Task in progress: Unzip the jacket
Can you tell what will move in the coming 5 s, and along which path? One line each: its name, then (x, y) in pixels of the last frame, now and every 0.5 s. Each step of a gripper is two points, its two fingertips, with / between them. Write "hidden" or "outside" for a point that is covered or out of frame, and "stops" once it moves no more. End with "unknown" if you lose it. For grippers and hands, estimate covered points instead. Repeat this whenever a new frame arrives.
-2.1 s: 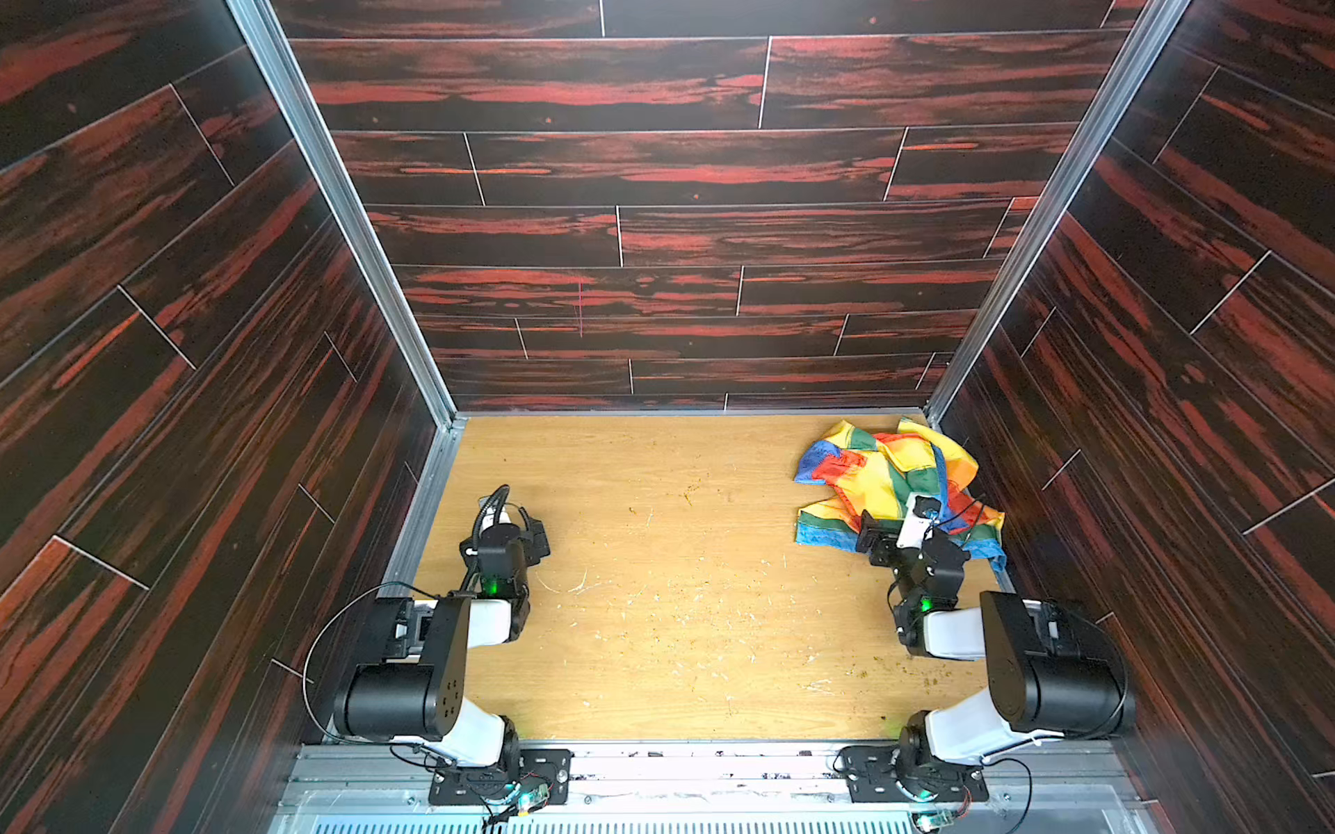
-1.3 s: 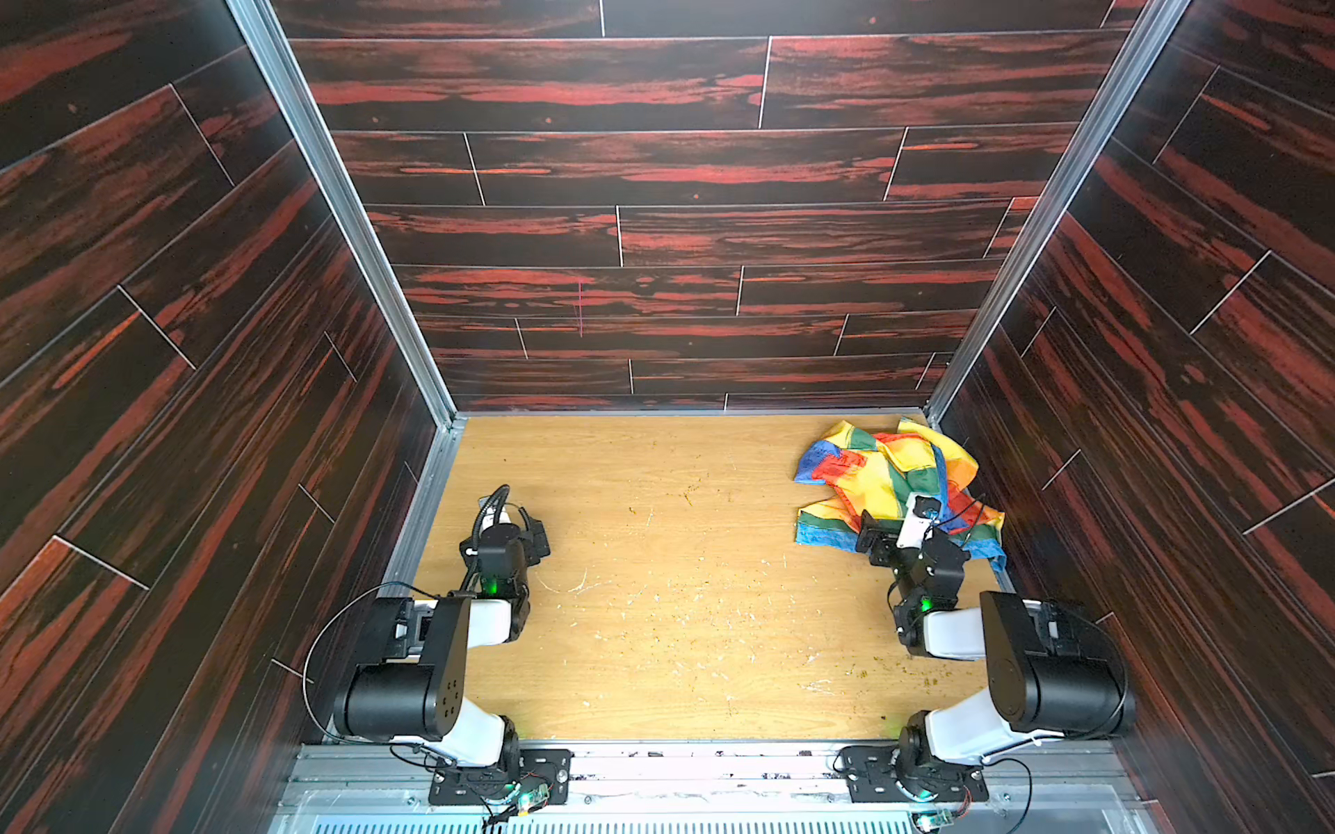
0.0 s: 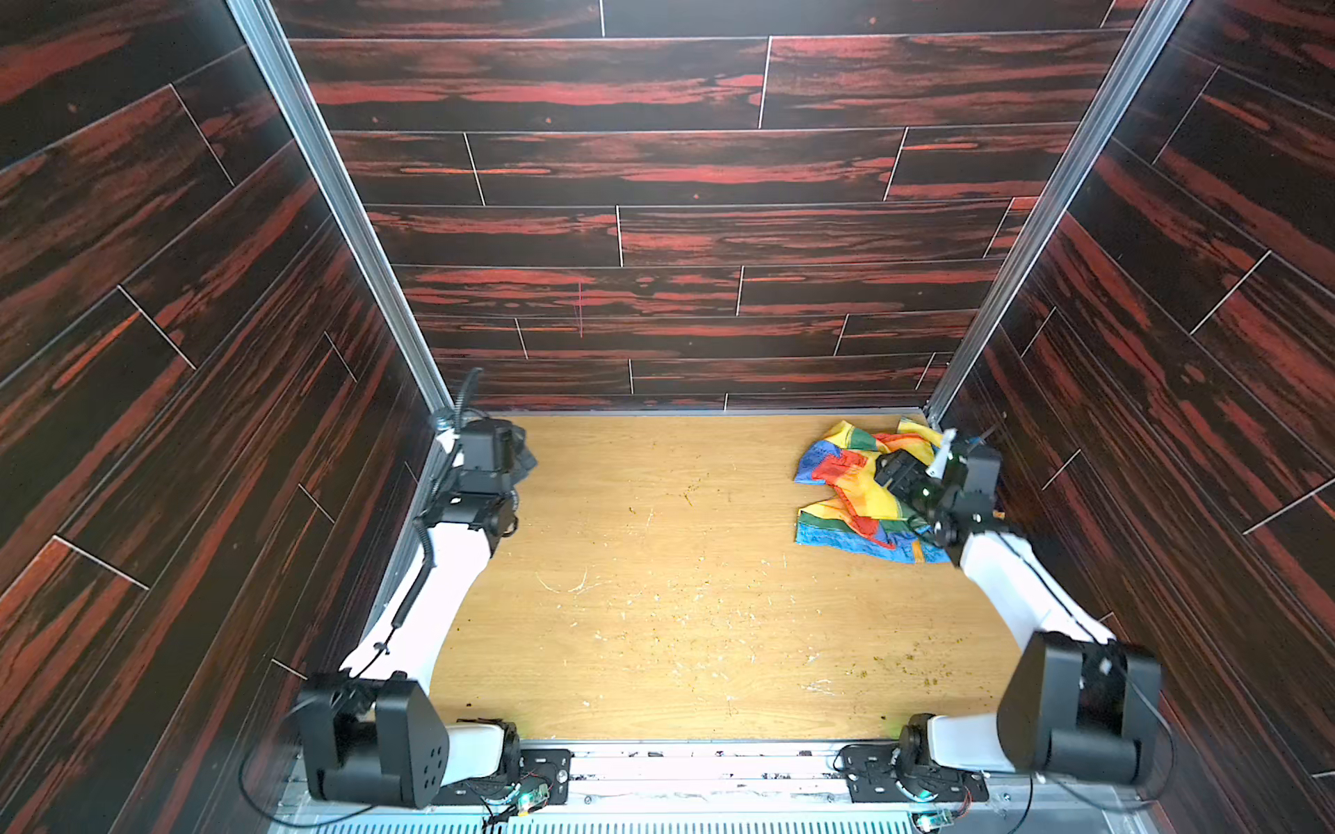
rainbow striped jacket: (895, 494) (895, 494) (895, 494) (895, 494) (895, 494) (895, 494) (894, 494) (832, 518) (755, 549) (715, 565) (709, 567)
robot's left gripper: (460, 476)/(508, 444) (541, 480)/(590, 462) (562, 483)/(610, 468) (565, 482)/(613, 467) (611, 489)/(657, 480) (631, 495)/(677, 488) (628, 494)/(671, 487) (563, 489)/(598, 476) (479, 498)/(518, 471) (568, 538)/(606, 520) (606, 585)/(640, 567)
robot's right gripper: (886, 457)/(919, 482) (842, 477)/(877, 491) (821, 513)/(858, 517) (828, 513)/(862, 508) (824, 514)/(856, 509) (828, 516)/(859, 511) (840, 515)/(850, 513) (786, 516)/(786, 516) (646, 560)/(663, 549) (723, 480)/(754, 476) (754, 490)/(783, 494)

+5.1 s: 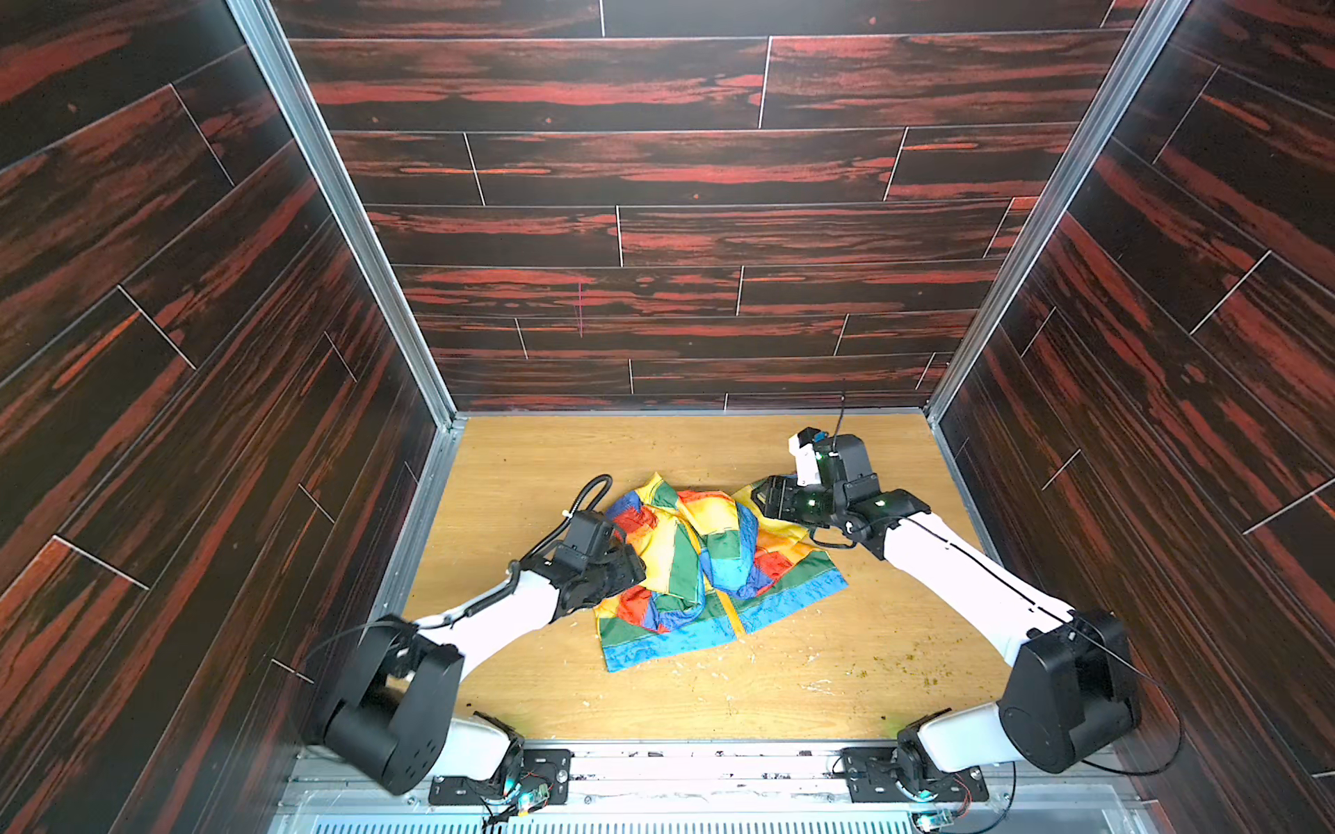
rainbow striped jacket: (709, 567) (709, 567) (709, 567) (718, 550) (701, 523) (676, 541) (676, 553) (676, 553) (676, 553) (686, 553) (713, 548)
robot's left gripper: (611, 584)/(643, 567) (632, 567)/(636, 565) (631, 539)/(631, 539) (656, 451)/(657, 451) (664, 365)/(664, 365) (640, 450)/(640, 450) (610, 529)/(610, 529) (612, 527)/(612, 527) (616, 523)/(616, 523) (673, 516)/(676, 516) (607, 493)/(653, 491)
robot's right gripper: (756, 492)/(785, 496) (733, 516)/(769, 519) (725, 512)/(737, 513) (771, 440)/(771, 439) (863, 350)/(864, 350) (804, 439)/(825, 439) (774, 497)/(809, 501) (770, 485)/(805, 489) (780, 495)/(797, 496) (855, 508)/(856, 509) (906, 512)/(907, 513)

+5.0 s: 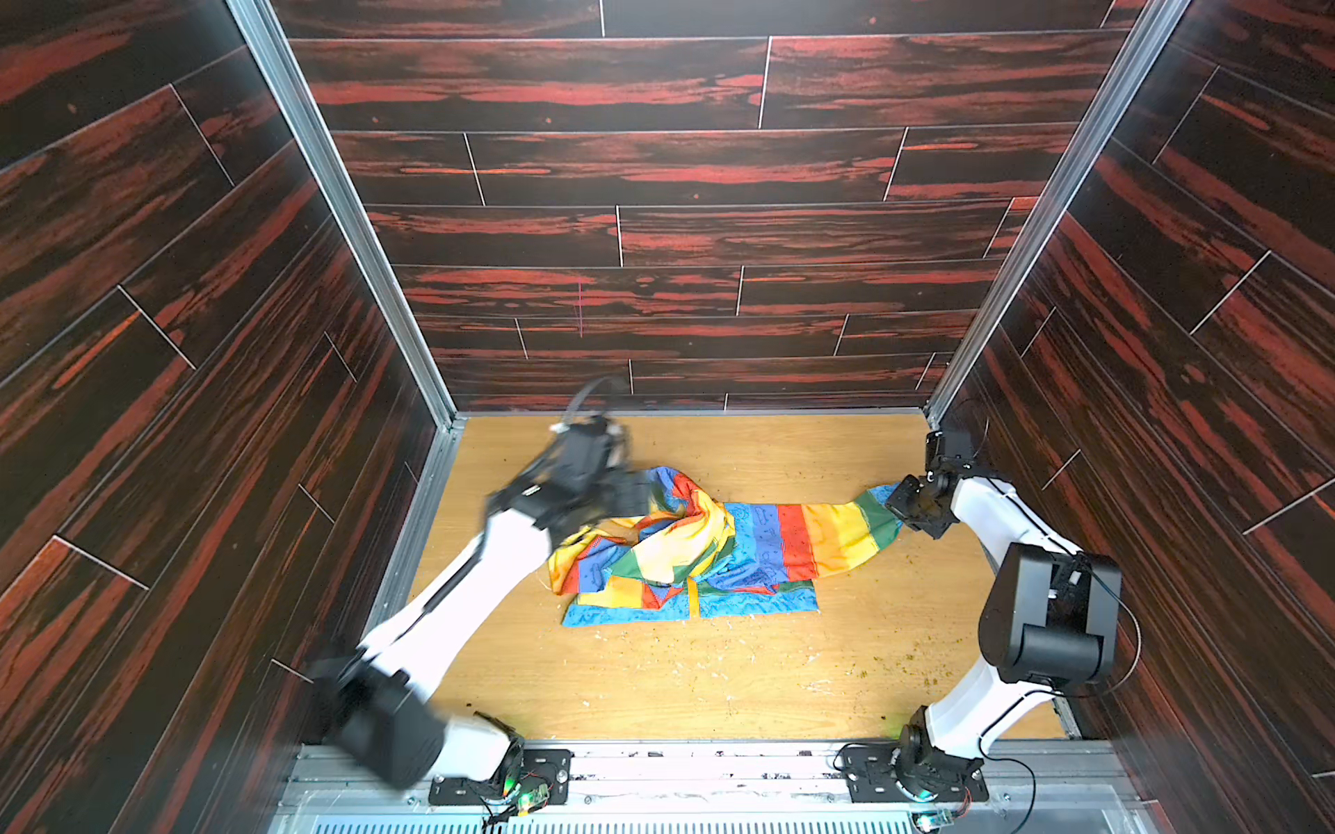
robot's left gripper: (607, 493)/(653, 491) (596, 563)/(644, 577) (624, 562)/(651, 573) (606, 546)/(606, 546) (558, 521)/(559, 521) (533, 559)/(533, 559) (531, 558)/(532, 558) (535, 557)/(535, 557) (537, 558)/(538, 557) stops
robot's right gripper: (906, 512)/(907, 513) (897, 513)/(897, 513) (895, 516)/(896, 517) (914, 516)/(915, 517) (954, 576)/(954, 577) (975, 563)/(1001, 597) (798, 483)/(832, 486) (726, 513)/(751, 505) (719, 520)/(742, 509) (720, 528)/(741, 517) (730, 521)/(731, 521)

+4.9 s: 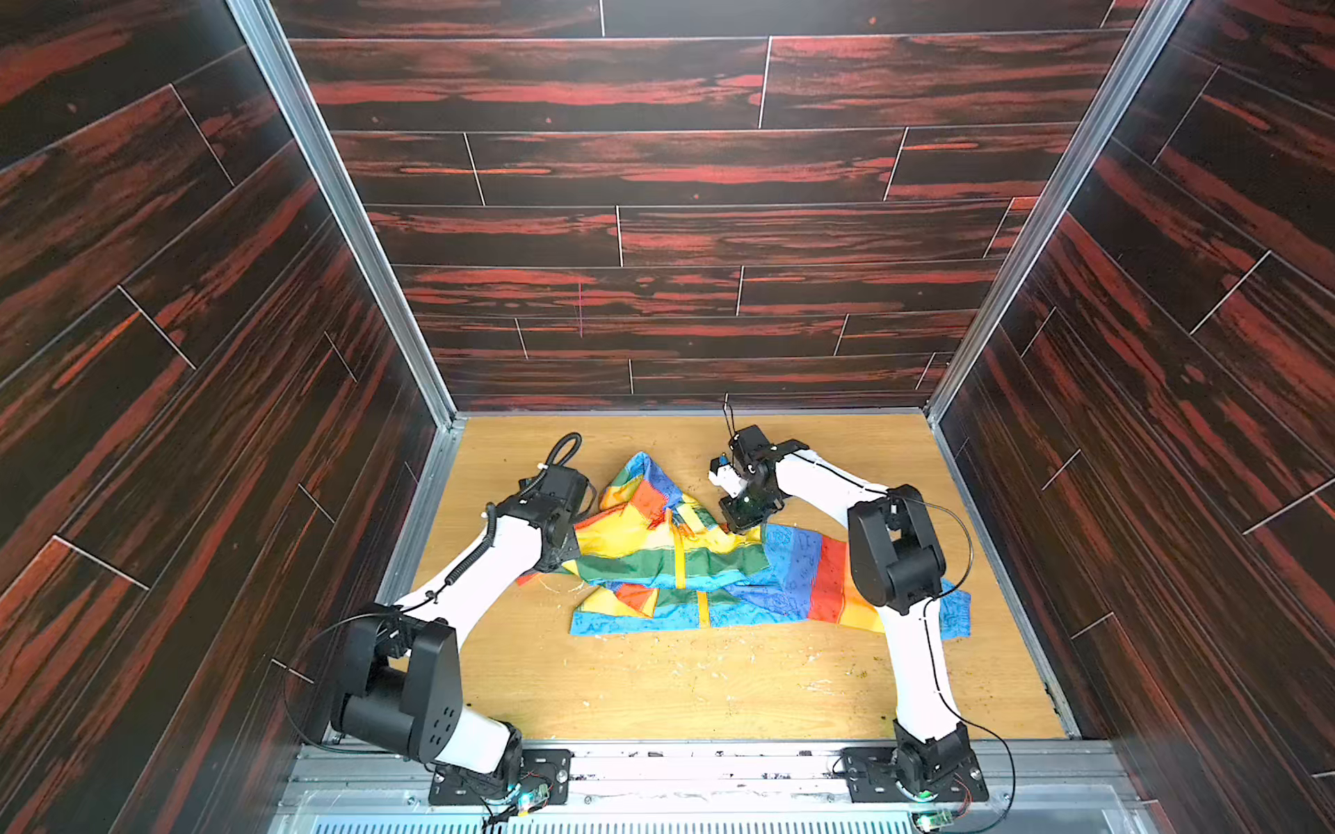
rainbow striped jacket: (726, 565) (726, 542) (711, 503) (706, 481) (735, 535) (740, 596) (747, 590) (750, 592) (749, 596) (738, 607) (736, 607)
robot's left gripper: (542, 555)/(542, 555) (546, 503)/(547, 503) (560, 430)/(561, 430) (559, 398)/(560, 398) (530, 372)/(531, 372) (579, 502)/(604, 503) (596, 484)/(626, 486) (644, 552)/(672, 557) (623, 580)/(643, 584) (625, 512)/(656, 512) (651, 472)/(681, 464)
robot's right gripper: (729, 523)/(729, 523) (755, 461)/(755, 461) (794, 402)/(794, 402) (904, 368)/(904, 368) (962, 355)/(963, 355) (795, 476)/(823, 474) (863, 487)/(890, 498) (859, 550)/(876, 557) (863, 580)/(868, 583) (854, 510)/(868, 517) (749, 427)/(774, 433)

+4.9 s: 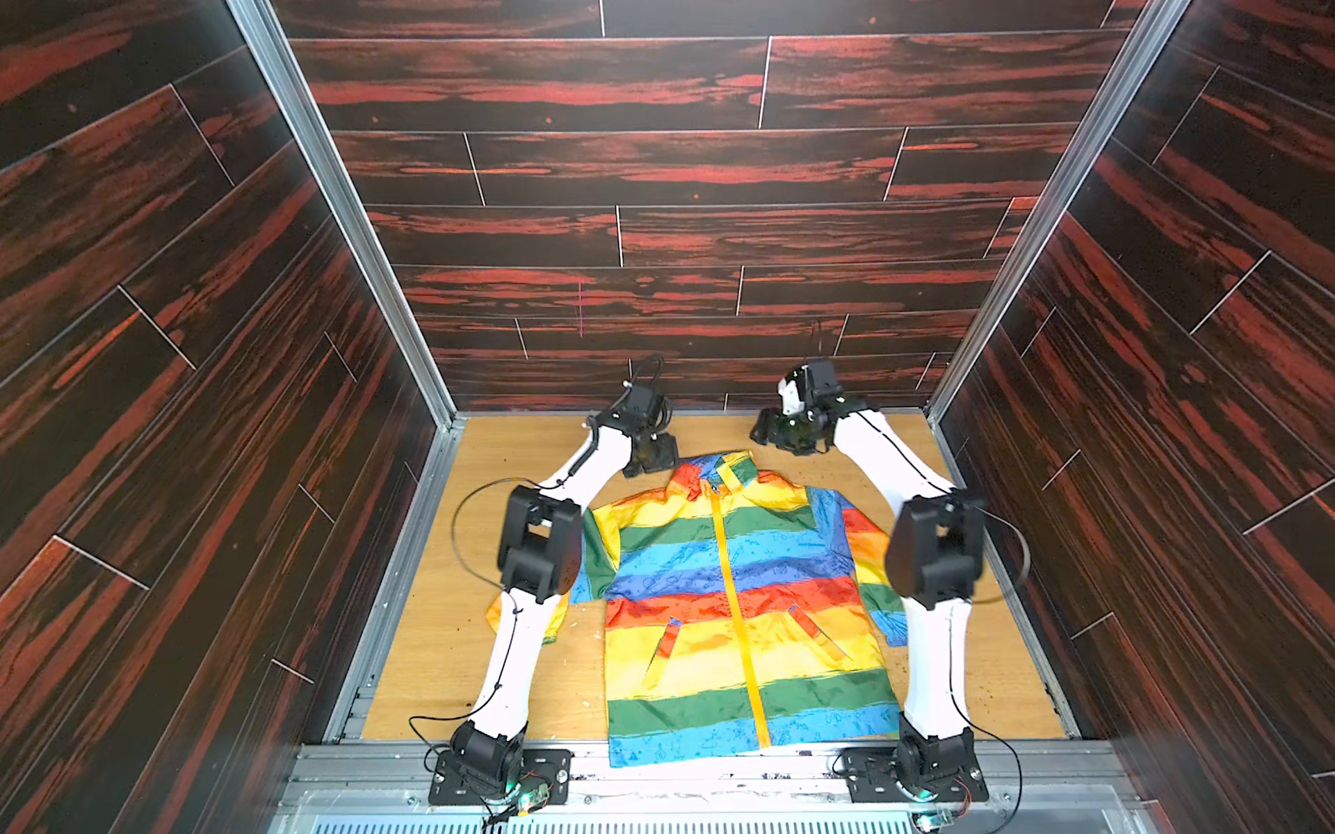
robot's left gripper: (647, 468)/(677, 461) (670, 469)/(698, 460) (693, 468)/(693, 468) (706, 445)/(707, 445) (650, 479)/(694, 480) (607, 479)/(651, 477) (556, 538)/(599, 535) (555, 565)/(586, 563) (562, 578)/(562, 578) (538, 563)/(544, 562) (480, 530)/(513, 530)
robot's right gripper: (754, 430)/(780, 436) (729, 448)/(753, 456) (738, 460)/(739, 460) (750, 445)/(751, 445) (747, 458)/(787, 463) (816, 469)/(848, 480) (817, 497)/(849, 506) (822, 507)/(837, 511) (850, 536)/(850, 536) (888, 554)/(888, 554) (872, 546)/(876, 548)

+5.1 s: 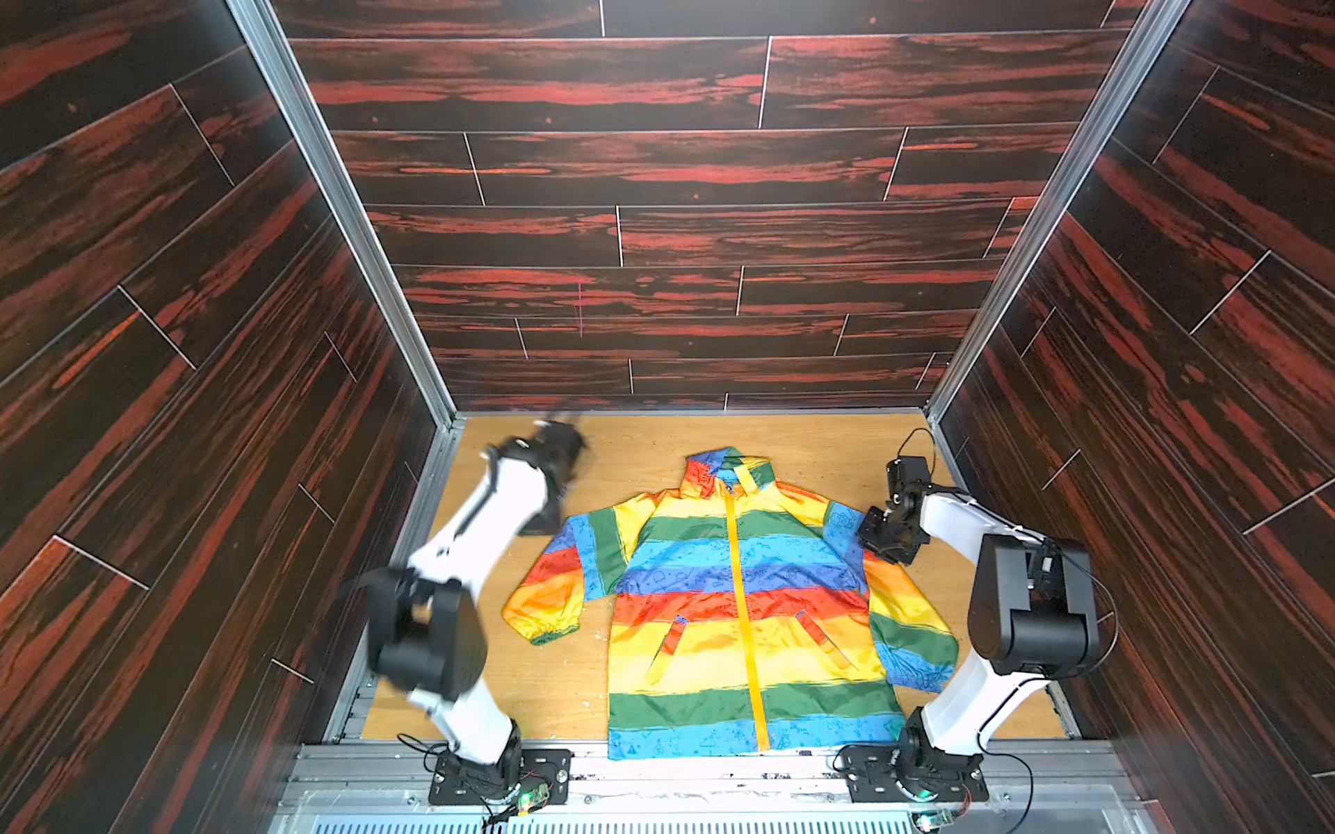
robot's left gripper: (501, 533)/(536, 532) (547, 639)/(581, 638) (551, 625)/(582, 623) (561, 625)/(579, 624) (544, 598)/(546, 598) (472, 558)/(490, 556) (471, 528)/(502, 520) (636, 475)/(672, 473) (666, 458)/(700, 449) (692, 459)/(721, 445) (707, 466)/(717, 461)
robot's right gripper: (865, 541)/(877, 549) (846, 497)/(873, 511) (753, 525)/(774, 522) (749, 525)/(770, 523) (749, 523)/(768, 520) (738, 526)/(756, 521) (779, 507)/(796, 511) (792, 477)/(822, 487) (759, 442)/(785, 452) (747, 454)/(770, 468) (744, 462)/(755, 469)

